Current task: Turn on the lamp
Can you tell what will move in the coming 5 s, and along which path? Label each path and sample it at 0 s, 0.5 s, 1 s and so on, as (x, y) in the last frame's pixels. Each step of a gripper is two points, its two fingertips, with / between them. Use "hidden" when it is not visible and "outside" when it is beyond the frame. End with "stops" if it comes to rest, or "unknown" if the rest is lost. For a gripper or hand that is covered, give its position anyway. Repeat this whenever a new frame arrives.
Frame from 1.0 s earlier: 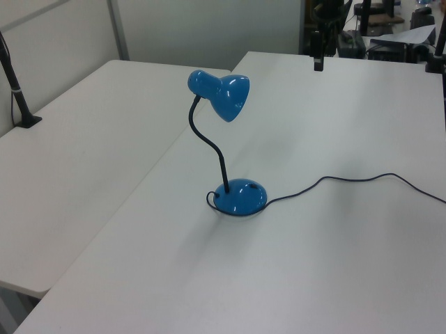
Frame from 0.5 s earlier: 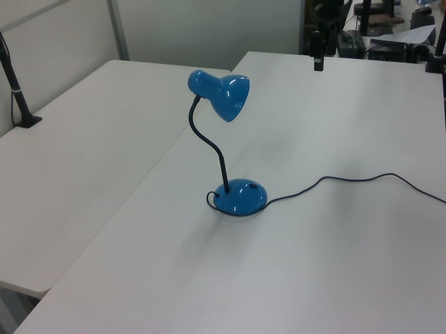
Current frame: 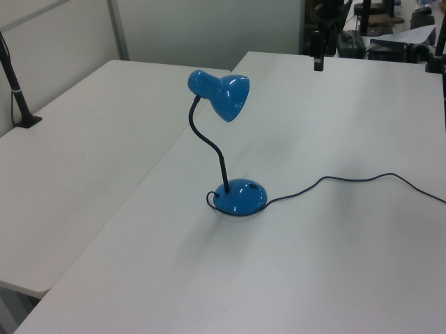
gripper: (331, 55)/(319, 70) (330, 59)/(320, 72) (325, 70)/(325, 70) (319, 73)/(319, 73) (301, 106)/(301, 106) (282, 136)/(281, 136) (268, 163)/(268, 163) (259, 174)/(259, 174) (253, 179)/(253, 180) (250, 183)/(250, 183) (249, 181)/(250, 181)

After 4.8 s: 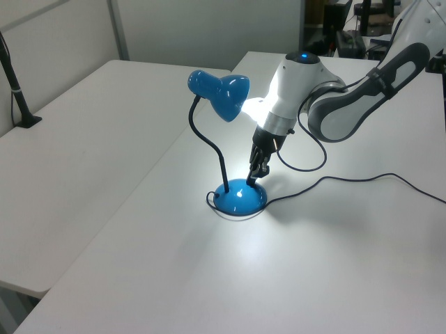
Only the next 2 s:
gripper: (250, 183)/(250, 183) (266, 172)/(266, 172) (304, 125)/(304, 125) (318, 83)/(314, 91) (331, 64)/(319, 81)

